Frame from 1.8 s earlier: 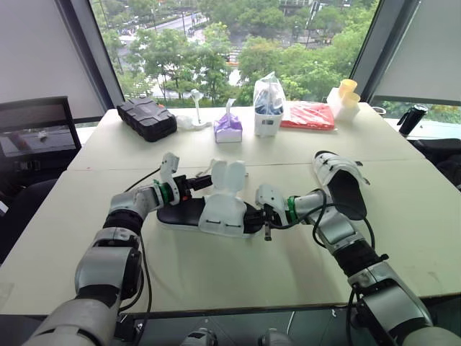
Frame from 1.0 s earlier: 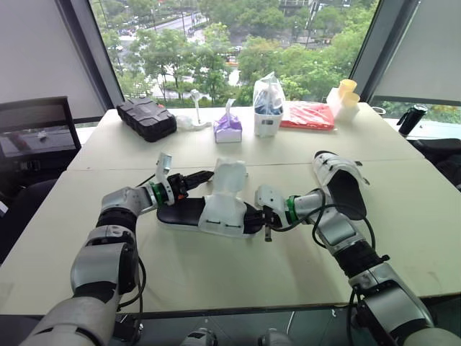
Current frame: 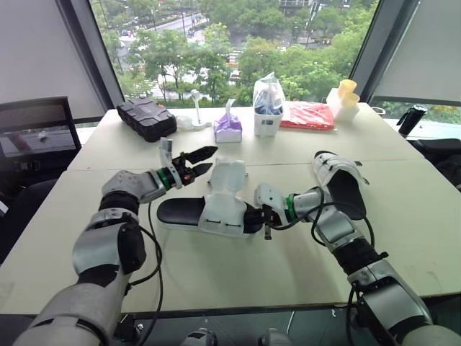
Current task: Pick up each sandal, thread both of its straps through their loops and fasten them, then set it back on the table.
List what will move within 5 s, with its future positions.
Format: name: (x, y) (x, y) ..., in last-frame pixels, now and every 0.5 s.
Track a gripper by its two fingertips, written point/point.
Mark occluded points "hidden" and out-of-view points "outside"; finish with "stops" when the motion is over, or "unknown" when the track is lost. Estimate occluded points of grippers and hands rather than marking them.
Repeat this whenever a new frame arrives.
left gripper: (218, 148)/(213, 164) (219, 159)/(215, 177) (232, 151)/(227, 169) (235, 135)/(229, 153) (232, 122)/(227, 141) (229, 119)/(225, 129) (227, 181)/(227, 176) (223, 266)/(225, 247) (212, 274)/(207, 252) (212, 269)/(205, 255) (219, 252)/(215, 254)

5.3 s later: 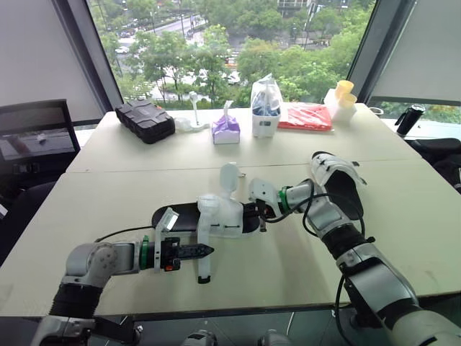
left gripper: (215, 249)/(211, 251) (219, 199)/(216, 201) (220, 196)/(217, 198) (216, 204)/(213, 205) (208, 218)/(206, 214) (200, 231)/(198, 224) (206, 259)/(200, 240) (217, 257)/(209, 239) (224, 256)/(221, 254) (220, 279)/(219, 274) (222, 250)/(221, 248)

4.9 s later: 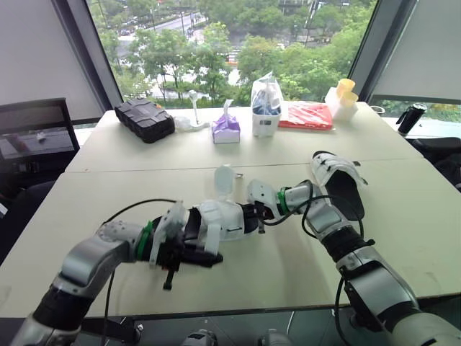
white sandal with black footbed: (205, 223) (207, 216) (207, 213) (207, 213) (207, 213) (207, 213) (208, 214) (209, 219) (207, 225) stops
left gripper: (223, 259)/(221, 256) (222, 213)/(220, 215) (226, 187)/(223, 190) (214, 186)/(213, 185) (196, 211)/(195, 204) (193, 220)/(190, 212) (195, 227)/(193, 221) (198, 235)/(196, 230) (197, 241)/(194, 234) (198, 228)/(194, 222) (205, 195)/(201, 197)
right gripper: (230, 213)/(231, 218) (230, 213)/(231, 218) (230, 213)/(230, 218) (230, 213)/(230, 218) (230, 213)/(230, 218) (230, 213)/(230, 218) (230, 213)/(231, 218) (234, 218)/(235, 223) (236, 224)/(237, 229) stops

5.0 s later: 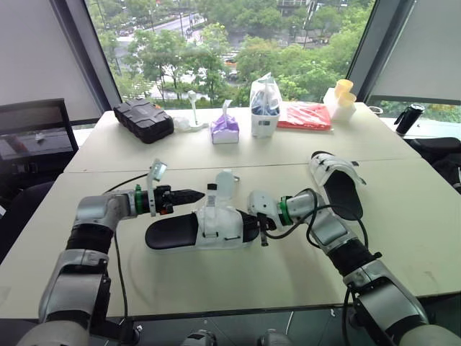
left gripper: (205, 195)/(201, 197) (219, 195)/(214, 192) (216, 192)/(214, 193) (209, 188)/(206, 190) (203, 185)/(201, 187) (212, 177)/(210, 180) (217, 174)/(215, 177) (217, 179)/(215, 182) (210, 186)/(217, 190) (199, 184)/(216, 198) (198, 173)/(215, 184)

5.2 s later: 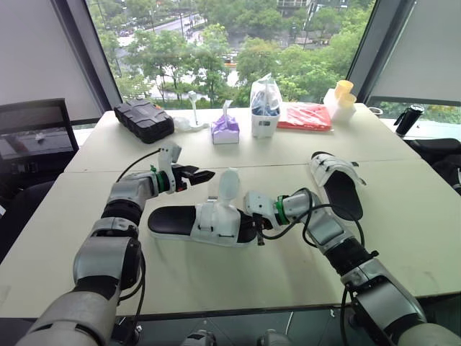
left gripper: (200, 168)/(215, 173) (225, 180)/(221, 183) (242, 185)/(237, 186) (255, 180)/(249, 183) (250, 172)/(244, 175) (246, 163)/(240, 169) (245, 154)/(239, 164) (240, 158)/(237, 161) (233, 175)/(231, 176) (214, 227)/(212, 222) (213, 254)/(217, 237)

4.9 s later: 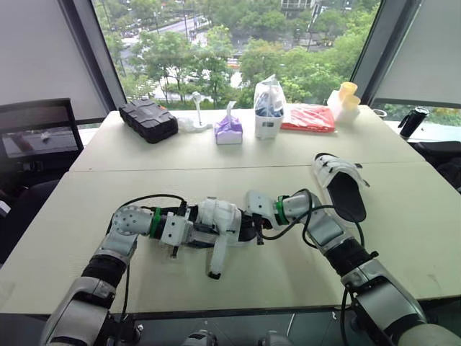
left gripper: (218, 245)/(221, 234) (192, 290)/(201, 250) (206, 275)/(210, 254) (221, 260)/(220, 257) (227, 236)/(225, 235) (234, 212)/(231, 213) (232, 216)/(229, 216) (228, 220)/(226, 219) (227, 225)/(225, 224) (227, 232)/(225, 230) (227, 238)/(225, 235)

